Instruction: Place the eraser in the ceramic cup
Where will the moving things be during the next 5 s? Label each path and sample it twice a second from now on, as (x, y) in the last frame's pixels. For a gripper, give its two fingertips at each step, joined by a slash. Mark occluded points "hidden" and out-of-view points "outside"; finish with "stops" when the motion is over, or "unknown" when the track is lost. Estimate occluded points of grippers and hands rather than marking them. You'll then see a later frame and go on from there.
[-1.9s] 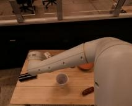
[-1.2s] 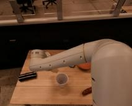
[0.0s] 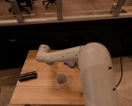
robot's right gripper: (56, 69)/(48, 60) (55, 69)/(49, 59) (53, 69)/(47, 59) (49, 71)/(44, 61) (44, 73)/(38, 63) (42, 75)/(37, 65) (42, 77)/(37, 67) (42, 78)/(36, 68) (42, 77)/(36, 68) (41, 77)/(36, 67) (40, 78)/(35, 68)

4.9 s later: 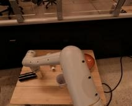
black eraser with white stripes: (28, 76) (28, 76) (28, 76) (28, 76) (27, 76) (28, 76) (30, 75) (30, 74) (30, 73) (30, 72) (31, 71)
robot's right gripper: (40, 78)/(35, 68) (38, 79)/(33, 69) (37, 80)/(32, 69) (34, 79)/(31, 71) (33, 76)/(32, 74) (32, 75)/(32, 74) (35, 74)/(35, 73) (35, 73)/(35, 73) (35, 73)/(35, 72) (36, 72)/(36, 71) (37, 70)/(36, 70)

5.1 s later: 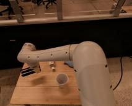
black eraser with white stripes: (31, 71) (31, 70) (33, 70) (35, 70) (37, 69) (40, 69) (43, 70) (45, 70) hidden hidden hidden
robot's right gripper: (37, 70)/(36, 69) (37, 70)/(37, 69) (40, 70)/(39, 69) (42, 69)/(42, 68) (44, 69)/(44, 68) (47, 68)/(46, 68) (49, 69)/(49, 68) (52, 70)/(52, 69) (55, 70)/(54, 69) (57, 71)/(56, 70) (58, 71)/(58, 70)

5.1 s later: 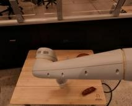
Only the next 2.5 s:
robot's right gripper: (59, 71)/(59, 70) (63, 72)/(62, 71) (65, 73)/(64, 71) (66, 73)/(66, 72) (68, 73)/(68, 72) (69, 73)/(69, 72)

